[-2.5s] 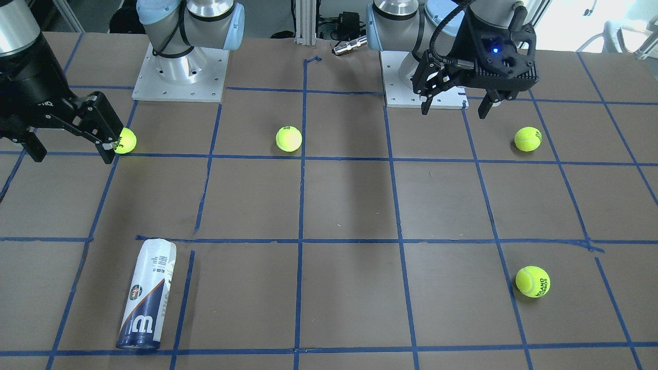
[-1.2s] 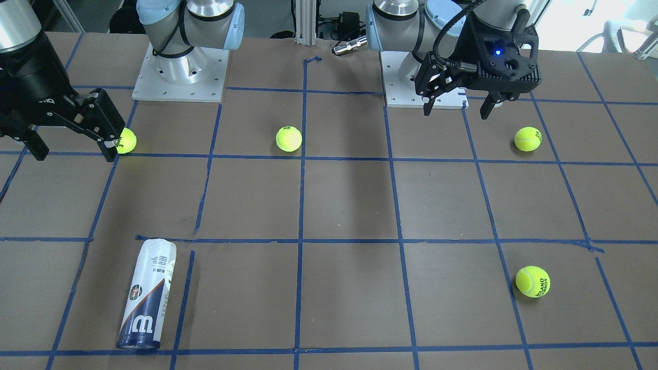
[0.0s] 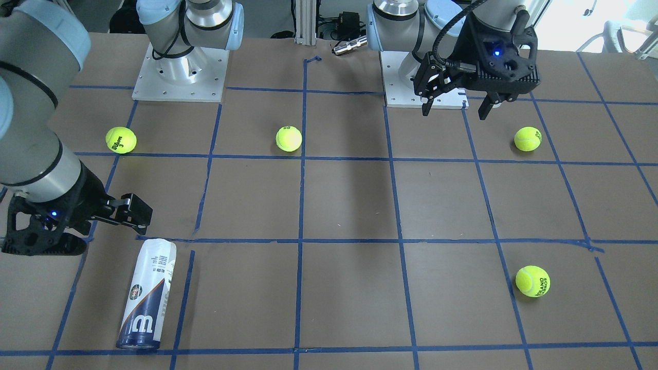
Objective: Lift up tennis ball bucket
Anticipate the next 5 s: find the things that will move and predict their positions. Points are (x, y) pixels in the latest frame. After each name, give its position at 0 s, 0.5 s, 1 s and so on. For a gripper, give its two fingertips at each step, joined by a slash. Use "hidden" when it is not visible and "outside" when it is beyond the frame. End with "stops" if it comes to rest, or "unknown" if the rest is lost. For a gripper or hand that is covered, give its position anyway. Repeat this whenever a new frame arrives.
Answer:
white and blue tennis ball can: (147, 294) (147, 294) (147, 294) (147, 294) (147, 294) (153, 297) (159, 300) (166, 302) (173, 305) (202, 306) (262, 305)
robot's right gripper: (142, 229)/(90, 229) (157, 266)/(111, 266) (168, 287)/(125, 287) (171, 292)/(131, 292) (168, 293)/(132, 293) (164, 294)/(127, 294) (180, 296)/(141, 298) (180, 296)/(141, 298) (179, 300)/(139, 304) (218, 299)/(179, 309) (280, 285)/(247, 307)

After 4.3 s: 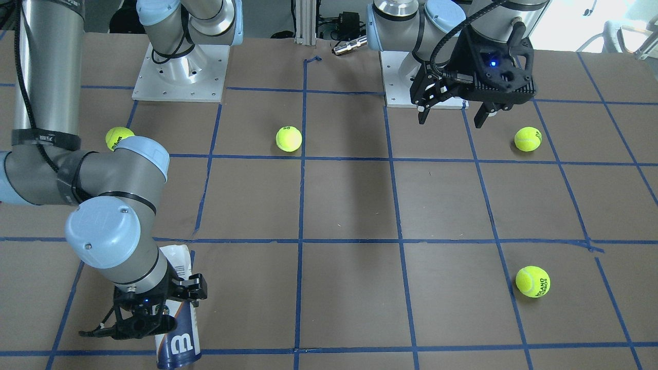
white and blue tennis ball can: (177, 306) (237, 306) (284, 299) (323, 288) (349, 282) (355, 282) (357, 282) (357, 282) (356, 266) stops
robot's right gripper: (195, 301)/(156, 307) (255, 292)/(220, 309) (316, 278)/(289, 305) (348, 267)/(334, 297) (354, 262)/(352, 295) (357, 263)/(359, 295) (356, 267)/(358, 299) (353, 266)/(355, 300) (344, 244)/(344, 283) (289, 234)/(279, 279) (197, 212)/(165, 257)

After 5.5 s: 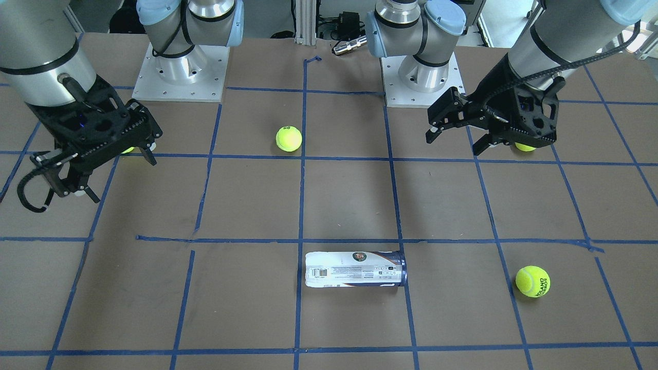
robot's left gripper: (471, 155)/(429, 144) (470, 179)/(430, 169) (465, 200)/(426, 192) (460, 219)/(423, 212) (441, 234)/(407, 225) (429, 246)/(397, 238) (416, 252)/(387, 244) (412, 260)/(384, 252) (405, 264)/(378, 257) (401, 265)/(375, 259) (397, 266)/(373, 260)
robot's right gripper: (151, 158)/(96, 189) (156, 145)/(96, 150) (159, 149)/(104, 142) (164, 149)/(110, 142) stops

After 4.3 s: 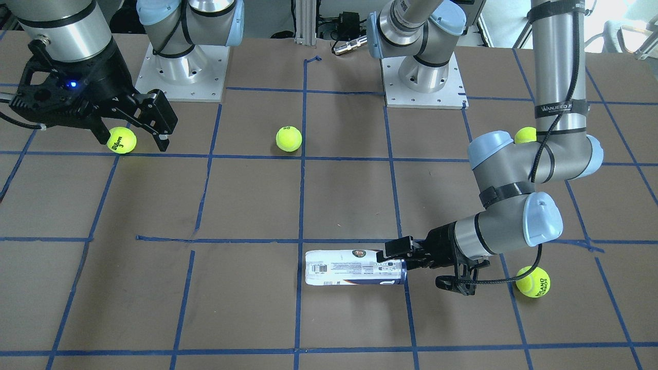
white and blue tennis ball can: (356, 268) (355, 268) (355, 269) (372, 274) (389, 280) (399, 283) (395, 281) (389, 281) (395, 284) stops
robot's left gripper: (403, 265)/(377, 258) (400, 266)/(374, 259) (387, 266)/(373, 262) (387, 267)/(383, 266) (400, 272)/(397, 272) (403, 270)/(403, 270) (389, 266)/(389, 266) (376, 263)/(376, 263) (382, 264)/(362, 259) (398, 253)/(350, 240) (421, 211)/(368, 198)

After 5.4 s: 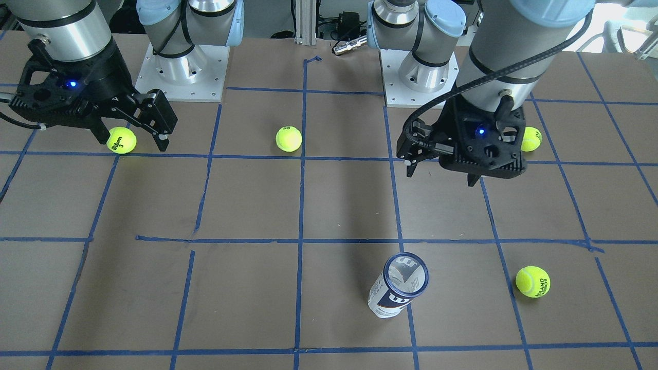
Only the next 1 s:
robot's left gripper: (465, 182)/(410, 174) (484, 143)/(433, 142) (480, 128)/(432, 130)

